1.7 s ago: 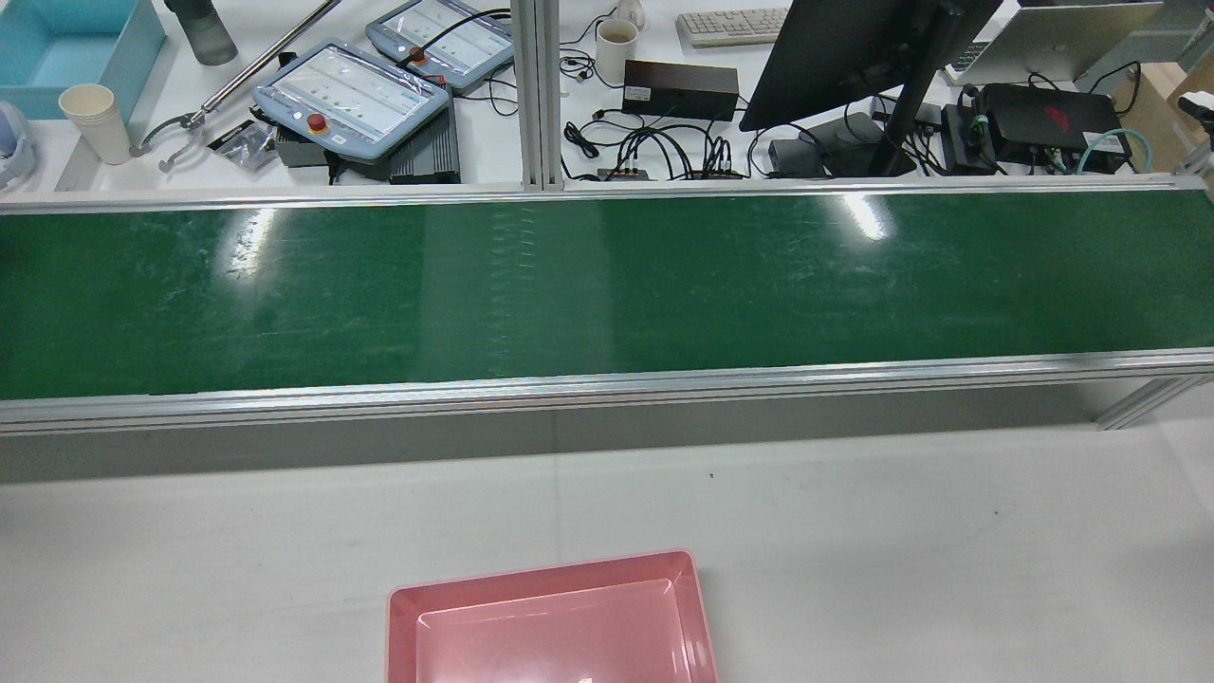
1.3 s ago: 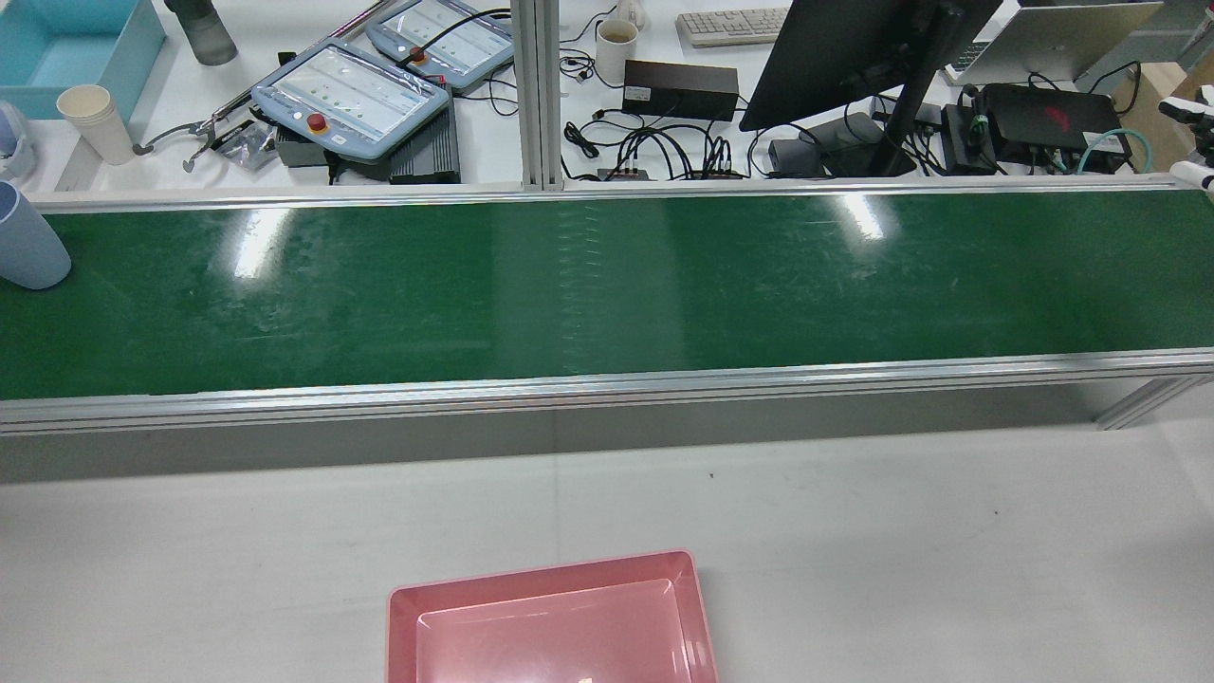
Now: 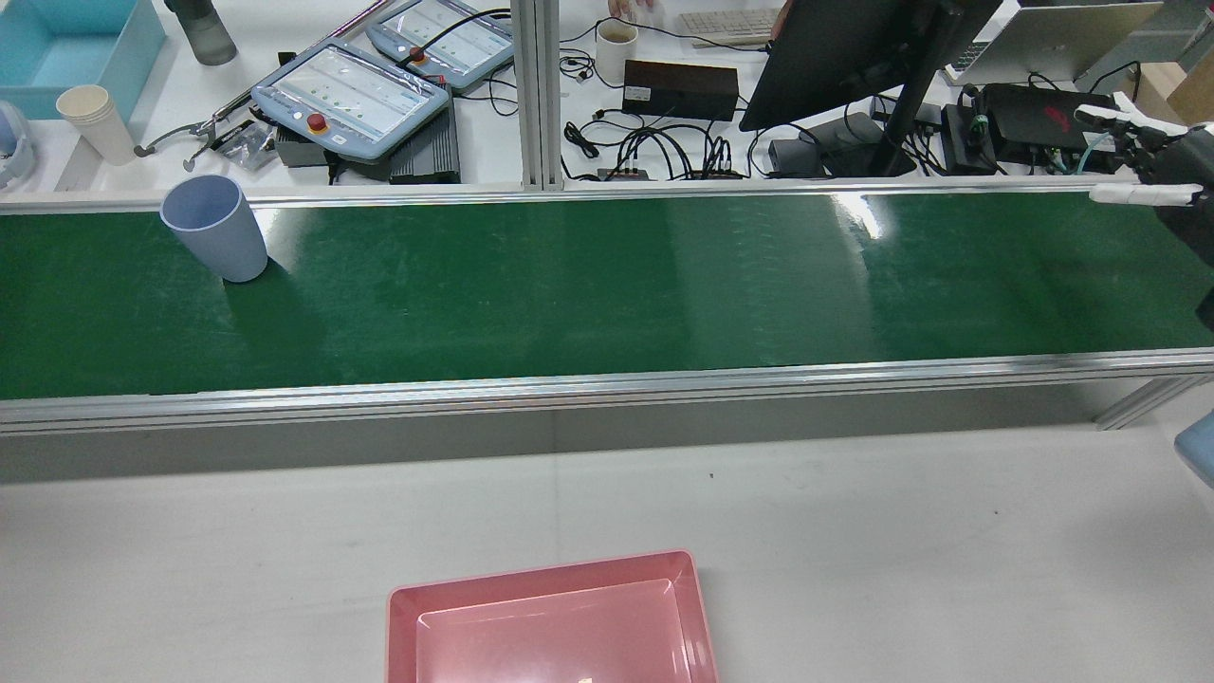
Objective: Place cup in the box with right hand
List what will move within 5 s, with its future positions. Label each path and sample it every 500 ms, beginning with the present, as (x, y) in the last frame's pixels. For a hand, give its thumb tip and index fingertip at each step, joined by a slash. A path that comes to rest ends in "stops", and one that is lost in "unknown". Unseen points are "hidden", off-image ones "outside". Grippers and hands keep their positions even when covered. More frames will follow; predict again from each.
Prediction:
blue plastic cup: (216, 226) (289, 224) (360, 222) (415, 220) (529, 218) (601, 216) (673, 214) (748, 212) (837, 210) (893, 208) (955, 207)
right robot hand: (1091, 193)/(1075, 114) (1090, 193)/(1075, 115) (1089, 194)/(1076, 116) (1091, 197)/(1077, 121) (1064, 197)/(1060, 121) (1038, 215)/(1032, 137) (1033, 218)/(1026, 141) (1030, 220)/(1022, 145) (1024, 226)/(1014, 152) (1019, 227)/(1010, 155) (1013, 226)/(1005, 160)

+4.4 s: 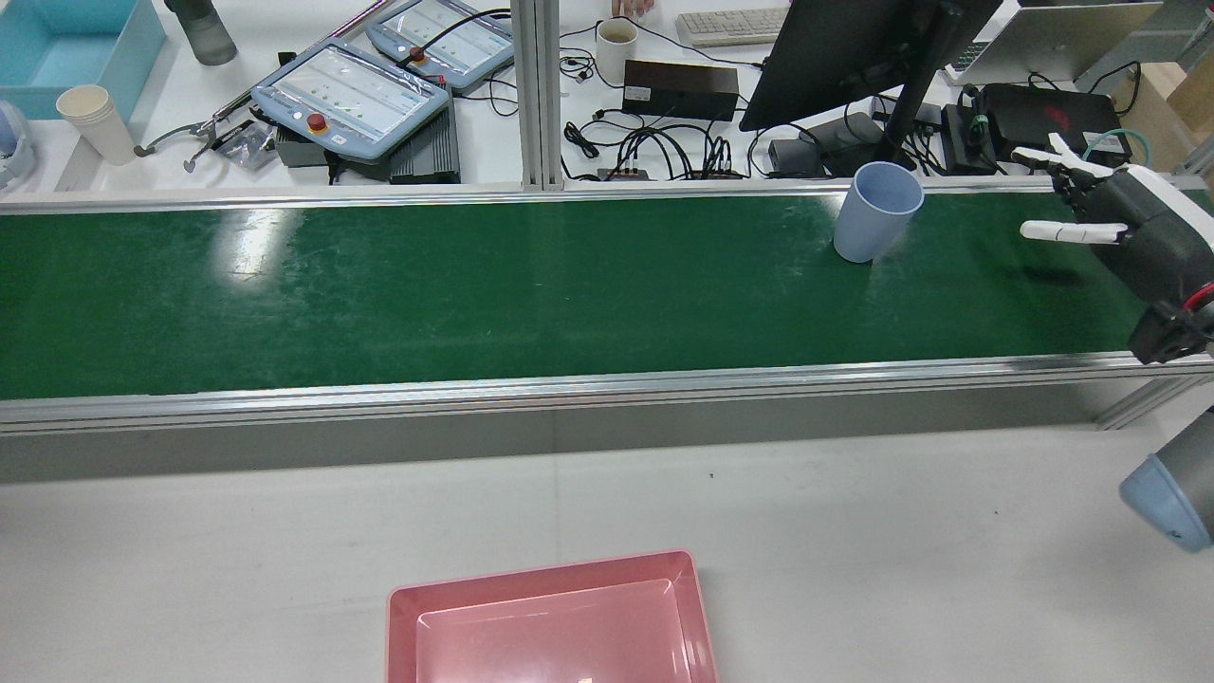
blue plastic cup: (878, 209) (941, 207) (1004, 206) (1043, 197) (1034, 180) (939, 208) (762, 368) (621, 538) (597, 578) (572, 605) (567, 628)
right robot hand: (1020, 228)/(1011, 154) (1015, 226)/(1006, 159) (1009, 225)/(1001, 164) (1009, 216)/(997, 165) (998, 201)/(976, 154) (901, 243)/(869, 180) (726, 424)/(687, 330) (586, 606)/(543, 476) (615, 573)/(581, 431) (735, 407)/(716, 278) (883, 242)/(886, 130)

